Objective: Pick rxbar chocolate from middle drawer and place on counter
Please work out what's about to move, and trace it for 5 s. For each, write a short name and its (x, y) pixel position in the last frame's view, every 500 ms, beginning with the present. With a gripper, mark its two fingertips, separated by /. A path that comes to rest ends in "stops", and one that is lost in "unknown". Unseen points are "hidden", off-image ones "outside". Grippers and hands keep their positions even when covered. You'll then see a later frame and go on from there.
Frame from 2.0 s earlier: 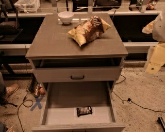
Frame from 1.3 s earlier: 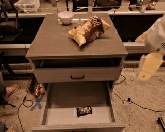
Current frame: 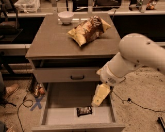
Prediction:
robot gripper with yellow fingers: (94, 106)/(97, 73) (93, 109)/(95, 81) (90, 112)/(91, 87) (90, 114)/(91, 89) (89, 115)/(90, 91) (88, 114)/(87, 90) (87, 115)/(85, 91) (85, 117)/(83, 94) (81, 117)/(80, 98) (78, 114)/(78, 102) (80, 110)/(80, 104)

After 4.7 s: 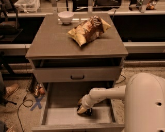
black rxbar chocolate bar: (85, 110) (87, 108) (92, 103) (94, 100) (99, 94) (107, 85) (112, 76) (114, 69) hidden hidden hidden
robot gripper with yellow fingers: (78, 112)/(78, 104) (80, 109)/(80, 104) (85, 104)/(85, 100) (87, 100)/(87, 96) (92, 95)/(92, 90) (99, 86)/(99, 82) (102, 77)/(102, 72) (104, 70)/(104, 65) (106, 55)/(105, 50) (106, 41)/(104, 36) (100, 38)/(99, 33)

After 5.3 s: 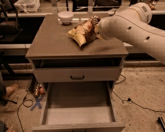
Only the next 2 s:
black rxbar chocolate bar: (106, 34) (104, 35) (103, 37) (102, 39) (99, 43)
robot gripper with yellow fingers: (97, 36)/(95, 31) (95, 37)/(93, 33) (95, 39)/(93, 34) (98, 42)/(93, 31) (104, 49)/(91, 21)

